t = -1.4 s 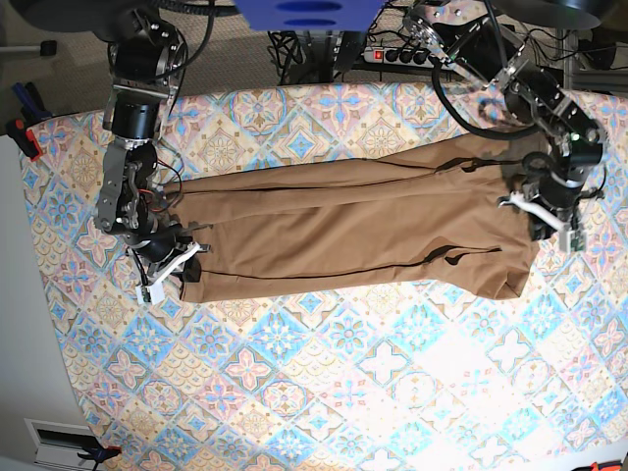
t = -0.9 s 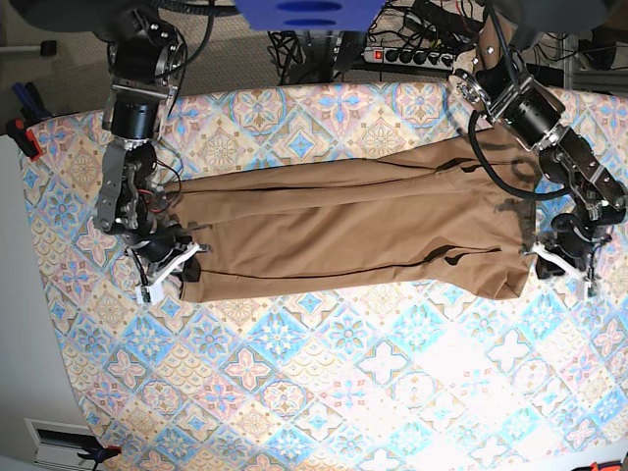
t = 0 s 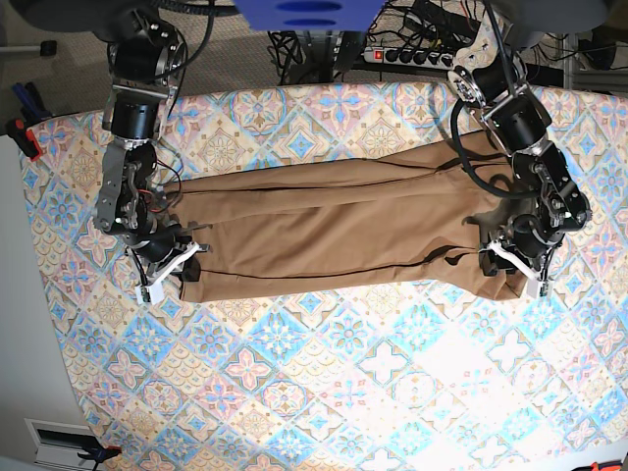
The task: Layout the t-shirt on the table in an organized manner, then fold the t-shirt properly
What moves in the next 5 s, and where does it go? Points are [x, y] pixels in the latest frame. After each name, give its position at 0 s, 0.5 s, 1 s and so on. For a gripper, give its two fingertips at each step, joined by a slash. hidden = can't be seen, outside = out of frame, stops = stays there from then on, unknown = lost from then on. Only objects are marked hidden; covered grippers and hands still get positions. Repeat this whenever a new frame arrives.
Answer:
robot's left gripper: [508, 276]/[493, 277] [511, 272]/[497, 274] [500, 273]/[499, 273] [515, 287]/[514, 287] [521, 239]/[520, 239] [520, 207]/[519, 207] [518, 190]/[517, 190] [518, 192]/[517, 192] [531, 249]/[530, 249] [534, 273]/[533, 273] [530, 269]/[529, 269]
robot's right gripper: [194, 262]/[192, 262] [194, 262]/[192, 262] [193, 262]/[192, 262] [190, 273]/[189, 273] [186, 261]/[185, 262] [176, 246]/[175, 246] [177, 240]/[175, 240] [178, 240]/[177, 240] [176, 281]/[175, 281] [189, 265]/[188, 265] [197, 282]/[180, 278]

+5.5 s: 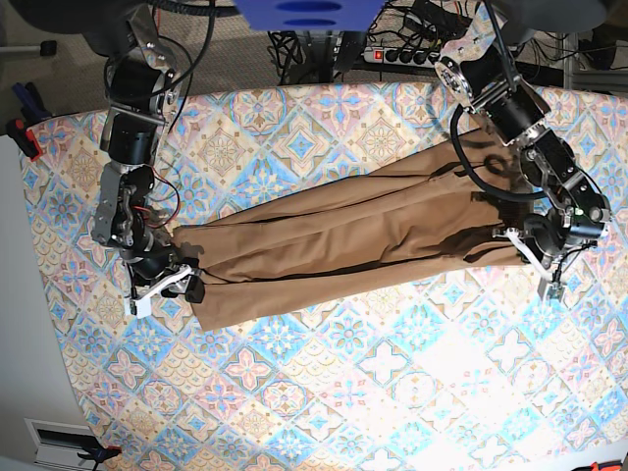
robot's right gripper: [200, 284]/[179, 278] [217, 284]/[195, 282] [208, 301]/[195, 301] [209, 294]/[196, 294] [209, 294]/[196, 294] [209, 294]/[196, 294] [203, 293]/[203, 293] [204, 293]/[200, 293] [208, 293]/[196, 293] [203, 289]/[191, 288] [202, 287]/[190, 286]

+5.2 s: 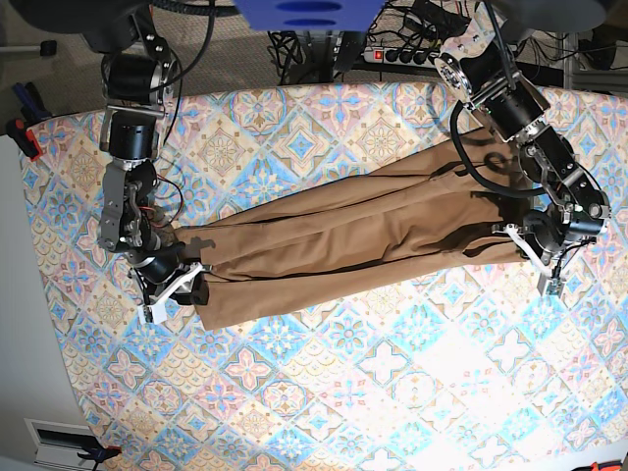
robot's right gripper: [202, 287]/[190, 286] [204, 278]/[193, 277] [199, 276]/[199, 276] [186, 300]/[185, 300] [197, 297]/[175, 298] [217, 291]/[197, 294] [215, 278]/[196, 280] [215, 279]/[196, 280] [201, 284]/[182, 283] [202, 283]/[184, 283] [217, 276]/[199, 278]

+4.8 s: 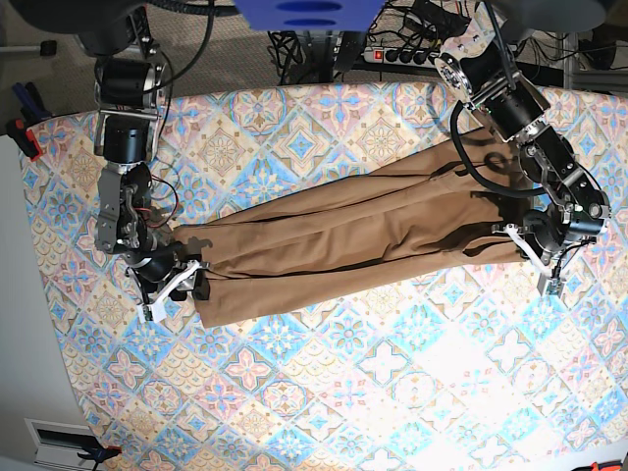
brown t-shirt: [371, 233] [372, 232] [372, 232] [372, 232] [372, 232] [373, 232] [373, 232] [373, 231] [372, 227] [371, 224] [371, 219]
robot's left gripper: [528, 260]/[527, 260] [528, 260]/[527, 260] [528, 260]/[527, 260] [528, 260]/[527, 260] [528, 260]/[527, 260] [526, 255]/[525, 255] [526, 255]/[525, 255] [532, 257]/[531, 257] [520, 251]/[518, 250] [511, 217]/[510, 216] [509, 196]/[508, 196]
robot's right gripper: [203, 282]/[184, 281] [214, 276]/[205, 277] [211, 273]/[209, 273] [209, 279]/[208, 280] [208, 288]/[206, 288] [211, 287]/[206, 288] [182, 277]/[180, 278] [182, 308]/[180, 309] [195, 274]/[193, 275] [186, 271]/[184, 272] [179, 272]/[177, 273]

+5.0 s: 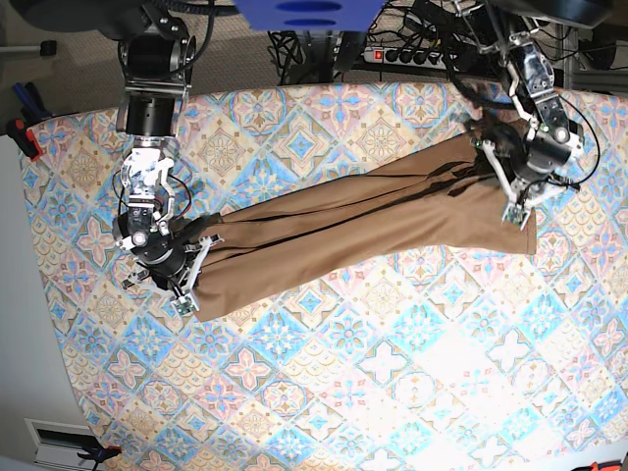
robot's left gripper: [509, 196]/[508, 196] [517, 191]/[516, 190] [529, 193]/[528, 192] stops
robot's right gripper: [179, 272]/[177, 273] [176, 290]/[173, 290] [185, 278]/[183, 279] [193, 272]/[173, 279] [206, 302]/[179, 311] [234, 270]/[208, 278] [238, 251]/[213, 258] [240, 243]/[215, 249] [225, 236]/[201, 241] [225, 237]/[200, 241] [231, 225]/[207, 229]

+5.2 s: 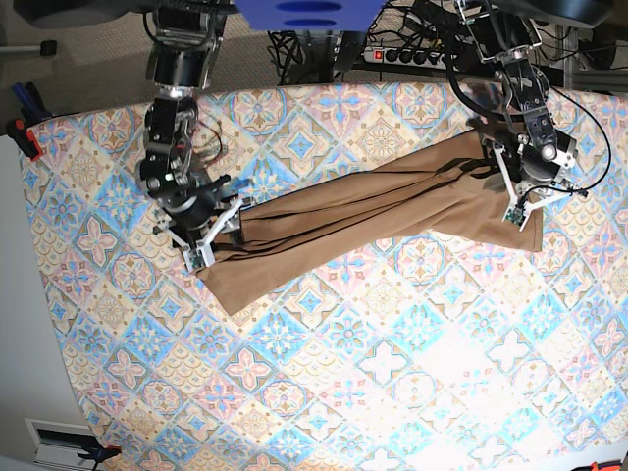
robot's right gripper: [231, 230]/[207, 235] [228, 236]/[204, 240] [220, 245]/[195, 249] [226, 257]/[200, 264] [233, 247]/[209, 253] [228, 245]/[203, 250] [217, 268]/[192, 272] [218, 272]/[193, 276] [219, 255]/[194, 259] [216, 251]/[192, 255] [221, 246]/[198, 249]

